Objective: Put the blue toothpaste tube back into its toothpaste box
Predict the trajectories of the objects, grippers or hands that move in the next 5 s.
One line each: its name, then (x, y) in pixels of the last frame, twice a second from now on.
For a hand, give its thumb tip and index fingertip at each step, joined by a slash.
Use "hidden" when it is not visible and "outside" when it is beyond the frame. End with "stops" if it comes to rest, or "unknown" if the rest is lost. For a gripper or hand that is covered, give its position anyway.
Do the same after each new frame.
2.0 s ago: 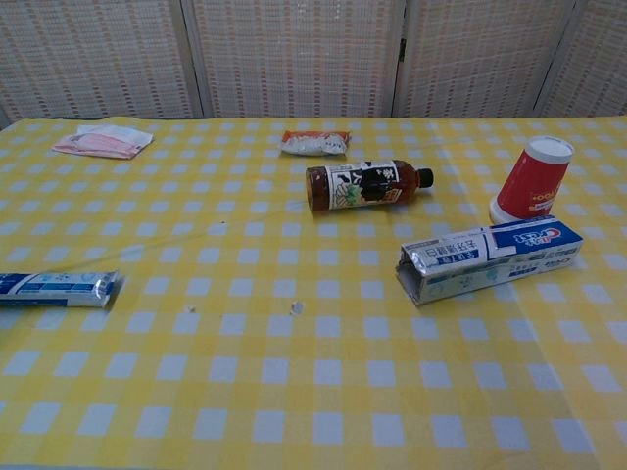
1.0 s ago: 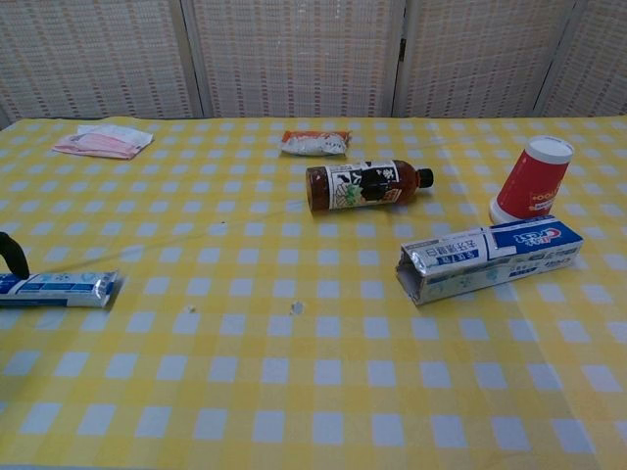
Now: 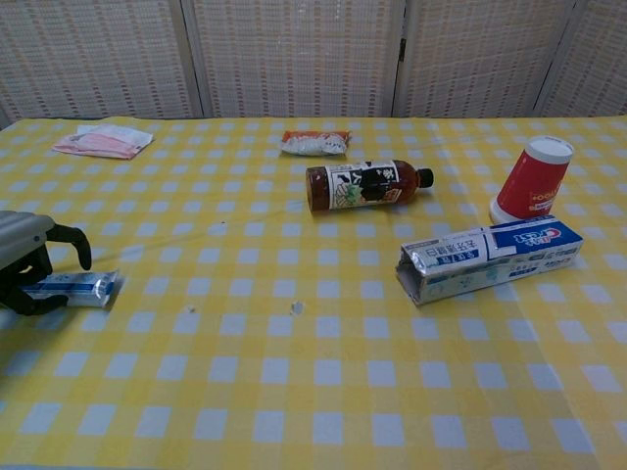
blue toothpaste tube: (37, 291) (38, 289) (41, 277) (61, 267) (70, 274) (68, 257) (58, 249) (49, 240) (49, 207) (93, 117) (169, 49)
toothpaste box: (489, 258) (489, 258) (489, 258) (489, 258) (489, 258) (489, 258) (489, 259) (490, 261) (474, 244) (387, 228) (290, 259)
left robot hand: (68, 300)/(87, 268) (68, 302)/(87, 272) (74, 285)/(85, 255) (67, 260)/(69, 211) (43, 253)/(41, 185) (35, 235)/(44, 178) (26, 228)/(27, 172) (15, 218)/(16, 163) (8, 180)/(12, 127) (37, 49)/(41, 0) (103, 0)/(113, 0)
right robot hand: outside outside outside outside (601, 278)/(533, 182) (524, 273)/(469, 194) (490, 279)/(446, 209) (482, 272)/(453, 223) (466, 252)/(444, 209) (387, 235)/(369, 184) (298, 269)/(288, 213)

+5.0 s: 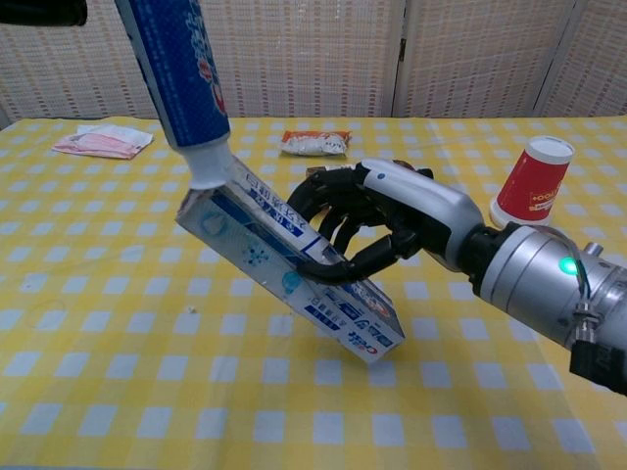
blue toothpaste tube: (169, 49) (180, 19) (185, 17) (191, 19) (191, 29) (204, 58) hidden hidden hidden hidden hidden
toothpaste box: (290, 259) (293, 247) (300, 218) (275, 210) (254, 186) (248, 157) (252, 159) (275, 168) (356, 200) (418, 247) (422, 284)
left robot hand: (103, 0)/(113, 0) outside outside outside outside (132, 0)/(137, 0) (128, 0)/(153, 0) (69, 4)/(114, 0) (30, 115)/(66, 23) (5, 193)/(19, 94) (0, 215)/(8, 117)
right robot hand: (298, 269)/(288, 213) (305, 259)/(295, 201) (316, 235)/(310, 173) (291, 226)/(290, 163) (274, 204)/(277, 140) (272, 178)/(277, 109) (276, 179)/(279, 104) (296, 188)/(293, 114) (365, 217)/(349, 154) (415, 257)/(395, 207) (426, 283)/(390, 214)

